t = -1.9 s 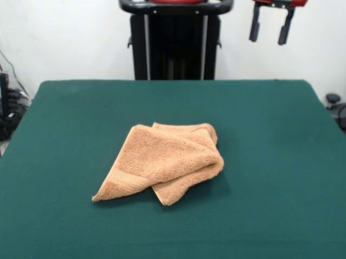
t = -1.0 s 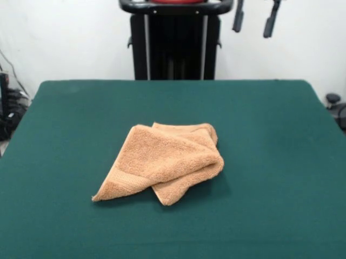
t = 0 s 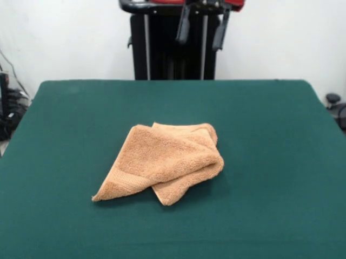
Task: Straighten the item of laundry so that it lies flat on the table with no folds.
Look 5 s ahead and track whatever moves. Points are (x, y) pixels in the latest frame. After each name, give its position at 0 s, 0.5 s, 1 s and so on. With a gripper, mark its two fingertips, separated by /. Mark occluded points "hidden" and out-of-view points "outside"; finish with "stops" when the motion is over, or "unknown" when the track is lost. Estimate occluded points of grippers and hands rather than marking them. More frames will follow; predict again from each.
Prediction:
gripper: (214, 50)/(188, 45) (222, 77)/(197, 75) (228, 90)/(204, 88) (210, 106)/(188, 106) (202, 111)/(180, 111) (197, 117)/(174, 118) (193, 122)/(171, 123) (177, 122)/(154, 122) (149, 127)/(126, 127) (142, 151)/(119, 151) (167, 157)/(146, 158)

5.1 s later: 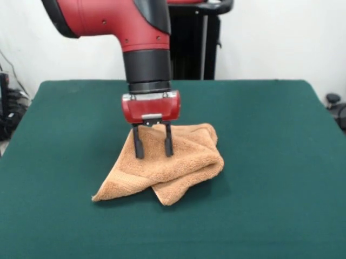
orange towel: (164, 161) (164, 161) (164, 161) (164, 161) (166, 161) (167, 161) (187, 164) (189, 165) stops
gripper: (169, 156)/(147, 158) (179, 141)/(157, 142) (150, 137)/(128, 136) (125, 138)/(103, 136) (131, 154)/(111, 153) (151, 164)/(133, 166) (175, 150)/(156, 154) (183, 134)/(162, 139) (194, 128)/(173, 133) (187, 128)/(166, 132) (173, 127)/(153, 130)

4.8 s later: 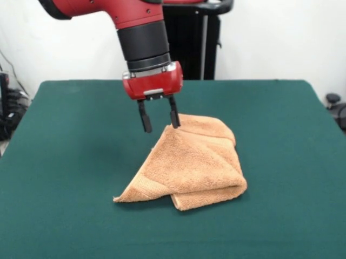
orange towel: (190, 165) (190, 165) (190, 165) (190, 165) (190, 165) (191, 164) (183, 156) (160, 131) (102, 103) (73, 81) (116, 91)
gripper: (177, 127)/(157, 131) (173, 128)/(153, 131) (176, 133)/(156, 136) (179, 134)/(160, 138) (185, 130)/(165, 134) (180, 134)/(180, 134) (178, 128)/(178, 128) (148, 85)/(148, 85) (74, 35)/(74, 35) outside outside

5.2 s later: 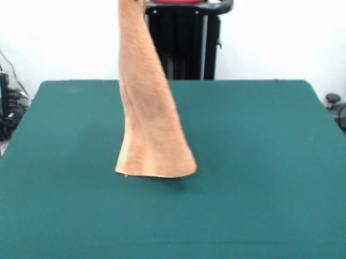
orange towel: (150, 102) (158, 112) (170, 116) (173, 120) (171, 119) (171, 117) (171, 116) (174, 116) (177, 121) stops
gripper: outside (174, 43)/(174, 43) (220, 60)/(220, 60) (214, 52)/(214, 52) (207, 56)/(205, 56) (220, 56)/(201, 54) (200, 49)/(182, 46) (191, 35)/(173, 32) (190, 13)/(171, 10) (195, 22)/(175, 19) (192, 42)/(172, 39)

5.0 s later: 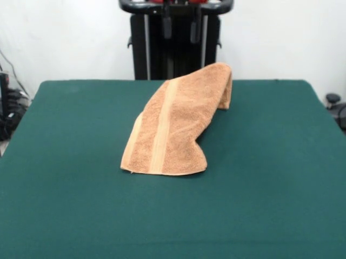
gripper: (192, 42)/(172, 39) (190, 86)/(169, 83) (205, 126)/(183, 122) (201, 146)/(180, 141) (193, 154)/(174, 149) (217, 154)/(196, 151) (223, 152)/(202, 148) (211, 148)/(191, 144) (201, 129)/(180, 123) (189, 130)/(168, 123) (176, 137)/(155, 131)

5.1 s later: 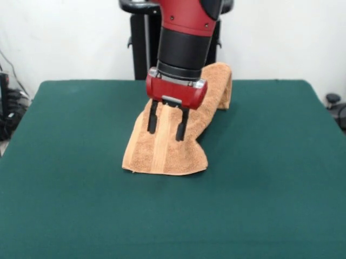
gripper: (176, 139)/(156, 133) (190, 148)/(169, 143) (213, 154)/(192, 150) (230, 156)/(210, 152) (209, 144)/(189, 138) (193, 128)/(172, 121) (189, 127)/(167, 120) (178, 128)/(156, 121) (174, 136)/(152, 129) (191, 147)/(171, 141) (195, 147)/(175, 141)

